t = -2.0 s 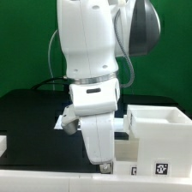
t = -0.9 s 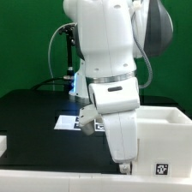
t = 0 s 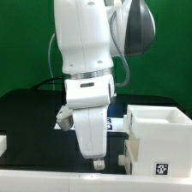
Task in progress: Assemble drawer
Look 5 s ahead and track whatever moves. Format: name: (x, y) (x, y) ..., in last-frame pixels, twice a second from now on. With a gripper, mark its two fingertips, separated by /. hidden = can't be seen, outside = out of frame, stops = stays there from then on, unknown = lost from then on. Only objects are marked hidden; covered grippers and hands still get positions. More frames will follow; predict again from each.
white drawer with knob: (143, 125) (143, 125) (143, 125) (143, 125) (143, 125) (143, 125) (129, 125) (109, 126) (103, 128) (81, 131) (75, 133)
gripper: (99, 166)/(100, 150) (97, 132)/(104, 122) (100, 126)/(109, 118) (115, 120)/(132, 114) (127, 130)/(145, 123) (128, 134)/(142, 128) (133, 131)/(134, 131) (120, 131)/(121, 131) (121, 132)/(121, 132) (94, 138)/(94, 137) (87, 139)/(87, 138)

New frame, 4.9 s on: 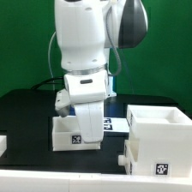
white drawer with knob: (76, 133) (69, 135) (57, 137) (52, 139) (51, 141) stops
gripper: (91, 139)/(91, 138) (81, 141)/(81, 140) (78, 137)/(78, 136) (75, 139)/(73, 138) (76, 136)/(64, 126) (58, 127)/(61, 108) (48, 122)/(66, 106) (52, 126)/(71, 110) (44, 127)/(67, 116) (47, 126)/(72, 122) (50, 128)/(76, 124)

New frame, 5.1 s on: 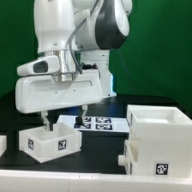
white drawer with knob: (50, 142) (50, 142) (53, 143) (56, 144) (59, 144) (61, 144) (69, 143) (79, 141) (94, 139) (107, 139) (110, 140)
gripper: (50, 130)/(76, 126) (54, 143)/(79, 138) (63, 141)/(70, 140) (72, 140)/(73, 139) (72, 140)/(73, 139) (73, 140)/(73, 139) (75, 138)/(75, 137) (79, 137)/(80, 136) (97, 135)/(96, 135) (98, 136)/(98, 135) (103, 136)/(103, 136)

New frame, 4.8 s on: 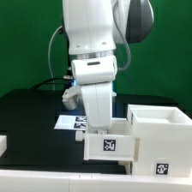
white drawer with knob: (109, 140) (113, 140) (113, 140) (113, 140) (112, 140) (113, 141) (113, 141) (112, 142) (112, 142) (112, 142) (117, 141)
gripper: (102, 136)/(102, 136) (107, 137)/(107, 136) (110, 137)/(110, 136) (109, 138)/(109, 137) (107, 138)/(107, 137) (106, 138)/(106, 138) (106, 138)/(106, 138) (106, 138)/(106, 137) (106, 138)/(106, 138) (105, 138)/(105, 137) (106, 137)/(106, 136)

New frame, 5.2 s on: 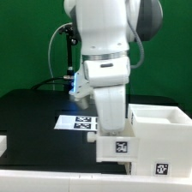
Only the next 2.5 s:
white drawer with knob: (121, 141) (129, 140) (130, 140) (130, 140) (134, 140) (145, 140)
gripper: (117, 135)/(117, 134) (121, 135)/(121, 134) (121, 128)/(119, 120) (103, 125)/(99, 113) (90, 141)/(89, 127) (114, 145)/(112, 131)

